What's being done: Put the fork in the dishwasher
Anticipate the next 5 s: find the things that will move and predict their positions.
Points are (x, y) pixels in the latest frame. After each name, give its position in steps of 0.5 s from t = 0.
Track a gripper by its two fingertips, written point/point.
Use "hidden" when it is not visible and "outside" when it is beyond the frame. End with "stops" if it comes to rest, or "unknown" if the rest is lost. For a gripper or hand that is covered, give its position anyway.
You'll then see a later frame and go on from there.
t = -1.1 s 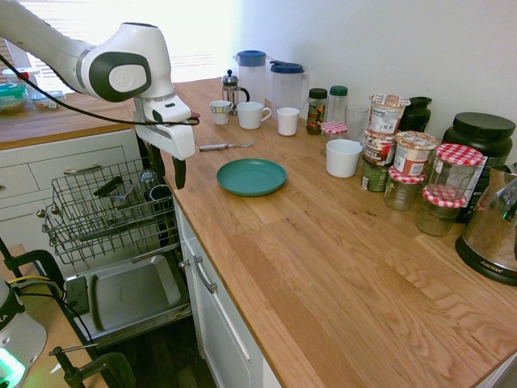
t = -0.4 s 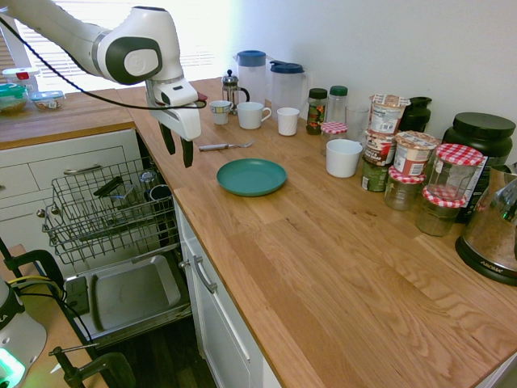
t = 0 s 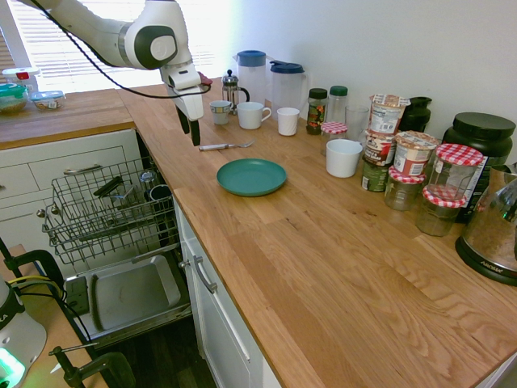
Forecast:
metal fork with white handle: (225, 146) (225, 146) (225, 146) (225, 146) (225, 146) (226, 146) (225, 144) (210, 137) (158, 128) (129, 136) (110, 147)
gripper: (198, 143)/(189, 132) (214, 139)/(210, 129) (227, 144)/(226, 135) (230, 150)/(229, 141) (228, 150)/(228, 141) (228, 149)/(227, 143) (229, 147)/(229, 146) (214, 132)/(214, 131) (155, 128)/(155, 127) (135, 134)/(135, 134) (114, 145)/(114, 145)

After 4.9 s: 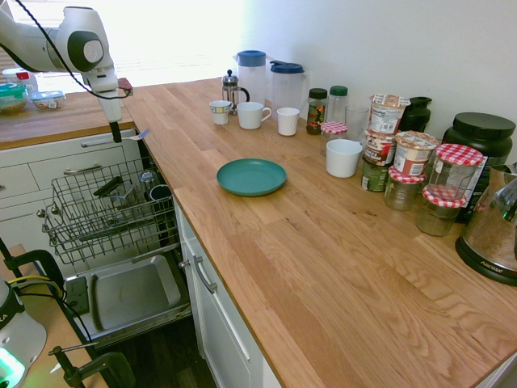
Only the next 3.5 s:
metal fork with white handle: (115, 139) (97, 170) (94, 196) (103, 211) (107, 219) (109, 231) stops
gripper: (120, 138)/(120, 138) (100, 169)/(100, 169) (95, 193)/(95, 193) (106, 209)/(105, 209) (110, 217)/(110, 217) (113, 222)/(113, 221) (112, 221)/(111, 215) (100, 200)/(101, 190)

